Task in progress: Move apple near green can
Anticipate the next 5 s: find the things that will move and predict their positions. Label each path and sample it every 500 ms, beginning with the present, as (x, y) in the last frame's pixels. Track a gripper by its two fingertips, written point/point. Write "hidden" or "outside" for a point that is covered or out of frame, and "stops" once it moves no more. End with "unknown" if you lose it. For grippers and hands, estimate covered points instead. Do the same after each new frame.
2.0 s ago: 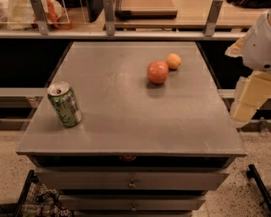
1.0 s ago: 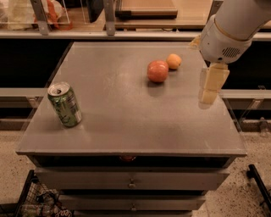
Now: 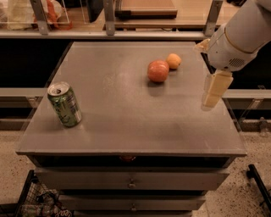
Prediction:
red apple: (158, 71) (158, 72) (158, 71) (158, 71) (158, 71) (158, 71) (158, 71) (156, 69) (155, 67) (154, 58) (154, 55)
robot gripper: (194, 48)/(206, 108) (187, 41)/(198, 99) (182, 37)/(194, 92) (175, 35)/(187, 88) (168, 37)/(180, 87) (160, 40)/(173, 88) (154, 46)/(165, 86) (152, 53)/(159, 81) (151, 53)/(157, 77) (150, 44)/(157, 69) (149, 41)/(157, 67)

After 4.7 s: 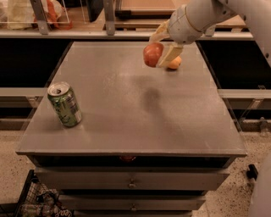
red apple: (154, 55) (151, 55) (134, 61) (117, 71) (105, 83) (103, 85) (100, 88) (92, 93) (87, 97) (86, 100) (85, 103)
green soda can: (64, 105) (64, 105) (64, 105) (64, 105) (64, 105) (64, 105) (64, 105) (64, 105) (62, 106) (60, 107) (58, 108)
robot gripper: (150, 41)/(158, 66) (146, 41)/(154, 67) (128, 47)/(140, 73) (109, 57)/(125, 82) (95, 69)/(114, 94) (93, 71)/(113, 95) (90, 74)/(109, 98) (82, 80)/(102, 103) (77, 85)/(97, 107) (76, 88)/(96, 110) (75, 90)/(96, 113)

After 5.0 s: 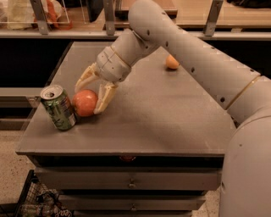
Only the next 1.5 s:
robot gripper: (75, 90)/(96, 113) (72, 83)/(100, 116) (68, 76)/(105, 118) (66, 72)/(108, 120)

